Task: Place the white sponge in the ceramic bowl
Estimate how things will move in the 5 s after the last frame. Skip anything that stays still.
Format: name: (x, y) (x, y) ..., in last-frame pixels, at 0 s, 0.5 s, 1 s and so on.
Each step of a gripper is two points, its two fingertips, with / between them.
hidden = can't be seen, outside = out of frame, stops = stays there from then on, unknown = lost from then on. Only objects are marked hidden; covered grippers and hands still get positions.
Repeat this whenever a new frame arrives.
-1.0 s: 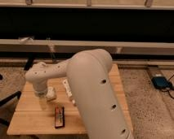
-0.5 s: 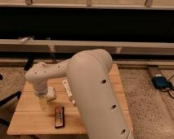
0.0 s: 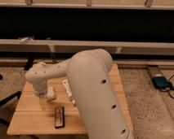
white sponge: (50, 94) (50, 94) (50, 94) (50, 94) (50, 94) (50, 93) (50, 93) (51, 92) (51, 92) (54, 88) (58, 84)
robot's right gripper: (43, 110)/(40, 94) (43, 110)/(40, 94) (43, 110)/(40, 94) (43, 110)/(40, 94) (47, 107)/(44, 92) (49, 105)/(48, 90) (50, 103)/(49, 88) (49, 101)/(49, 91) (50, 95)/(50, 93) (50, 91)/(50, 90) (53, 86)/(53, 85)

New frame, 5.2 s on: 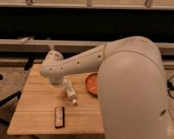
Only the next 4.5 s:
white sponge: (60, 82) (73, 88) (84, 90) (87, 89) (85, 87) (90, 84) (96, 82) (99, 81) (102, 81) (102, 83)
orange ceramic bowl: (98, 84) (98, 84) (100, 82) (102, 81) stops
robot's right gripper: (56, 86)/(56, 84) (68, 89)/(68, 88) (81, 93)/(81, 92) (85, 91)/(86, 90) (82, 89)/(83, 88) (84, 84)/(84, 83) (92, 83)/(93, 82) (97, 84)/(98, 79) (97, 87)/(100, 74) (98, 89)/(101, 75)

